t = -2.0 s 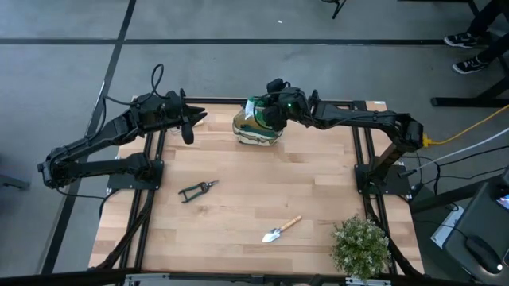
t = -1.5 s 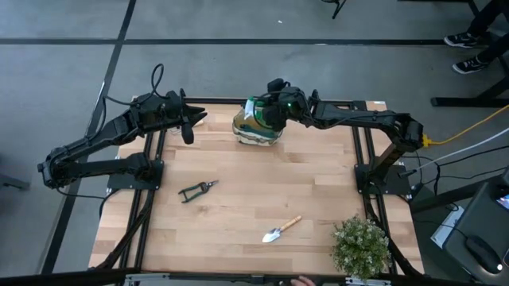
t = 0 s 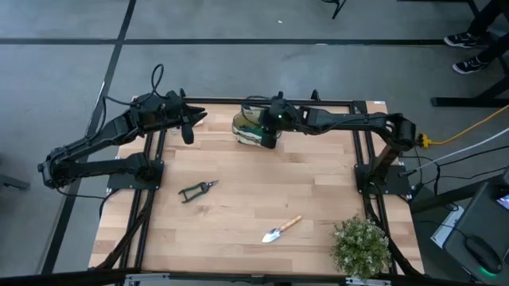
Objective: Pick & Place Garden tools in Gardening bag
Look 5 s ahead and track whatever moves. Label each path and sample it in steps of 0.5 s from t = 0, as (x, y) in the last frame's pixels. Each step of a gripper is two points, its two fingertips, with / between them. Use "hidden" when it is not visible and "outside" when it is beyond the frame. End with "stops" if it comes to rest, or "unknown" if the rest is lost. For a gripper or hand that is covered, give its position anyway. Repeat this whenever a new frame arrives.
canvas gardening bag: (256, 126) (254, 133) (251, 137) stops
robot's right gripper: (257, 125)/(259, 120) (266, 129)/(268, 125) (260, 129)/(262, 124) (251, 139)/(253, 134) (250, 167)/(250, 162) (278, 203)/(277, 198) (295, 234)/(291, 228) (307, 256)/(303, 249) (307, 257)/(302, 250) (297, 246)/(292, 239) (293, 234)/(289, 228)

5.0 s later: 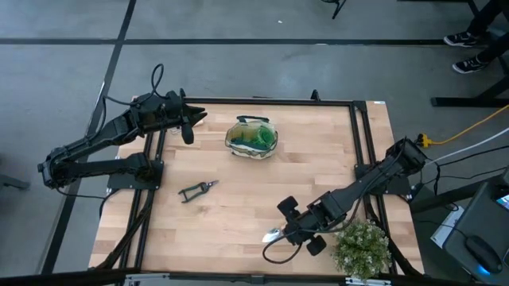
wooden-handled trowel: (282, 230) (282, 230) (282, 230) (282, 230) (282, 230) (282, 231) (282, 232) (285, 239) (285, 239) (282, 232) (272, 203)
robot's right gripper: (293, 234)/(289, 228) (287, 235)/(284, 229) (284, 235)/(280, 229) (283, 233)/(279, 228) (282, 231)/(279, 225) (282, 230)/(280, 226) (282, 234)/(280, 230) (286, 242)/(284, 238) (286, 242)/(284, 238) (281, 233)/(280, 230) (273, 206)/(273, 203)

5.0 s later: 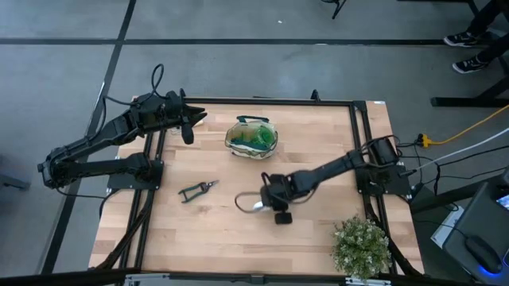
wooden-handled trowel: (272, 203) (267, 191) (263, 183) (259, 177) (245, 164) (233, 149) (228, 133) (228, 117) (231, 115) (250, 126) (250, 129)
robot's right gripper: (273, 206)/(273, 203) (266, 191)/(267, 188) (263, 186)/(264, 183) (260, 179)/(260, 176) (247, 169)/(247, 165) (231, 151)/(231, 147) (226, 134)/(226, 130) (227, 119)/(228, 114) (231, 115)/(233, 111) (255, 129)/(256, 125) (253, 132)/(254, 127)

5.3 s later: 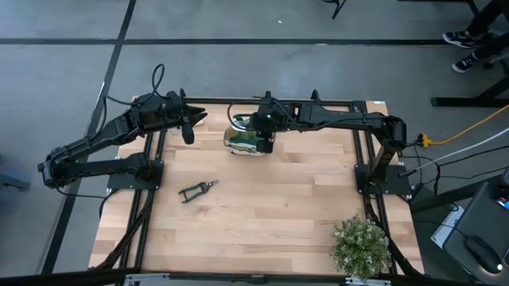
robot's right gripper: (251, 130)/(252, 125) (252, 129)/(253, 122) (251, 130)/(253, 122) (250, 134)/(252, 126) (247, 145)/(249, 138) (253, 163)/(255, 155) (263, 175)/(263, 166) (281, 183)/(279, 173) (309, 183)/(308, 175) (317, 174)/(318, 167) (318, 175)/(319, 169)

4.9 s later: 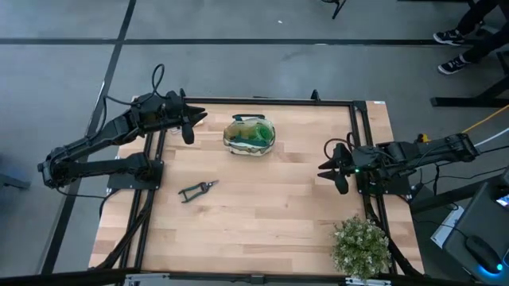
robot's left gripper: (205, 110)/(207, 114) (205, 110)/(207, 114) (205, 110)/(207, 114) (205, 110)/(207, 114) (205, 110)/(207, 114) (205, 110)/(207, 114) (205, 110)/(207, 114) (205, 110)/(207, 113) (209, 111)/(211, 114) (219, 121)/(221, 123) (212, 114)/(216, 120)

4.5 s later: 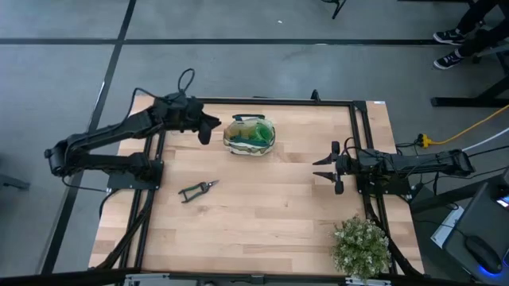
wooden-handled hand rake: (187, 126) (187, 126) (187, 126) (187, 126) (187, 126) (187, 126) (187, 127) (189, 127) (196, 120) (206, 92) (223, 83)
robot's left gripper: (219, 121)/(221, 123) (212, 114)/(216, 120) (200, 108)/(206, 115) (192, 108)/(197, 114) (187, 121)/(191, 127) (187, 121)/(191, 127) (190, 124)/(193, 129) (194, 129)/(195, 131) (201, 120)/(203, 121) (207, 86)/(210, 88) (224, 73)/(225, 75)

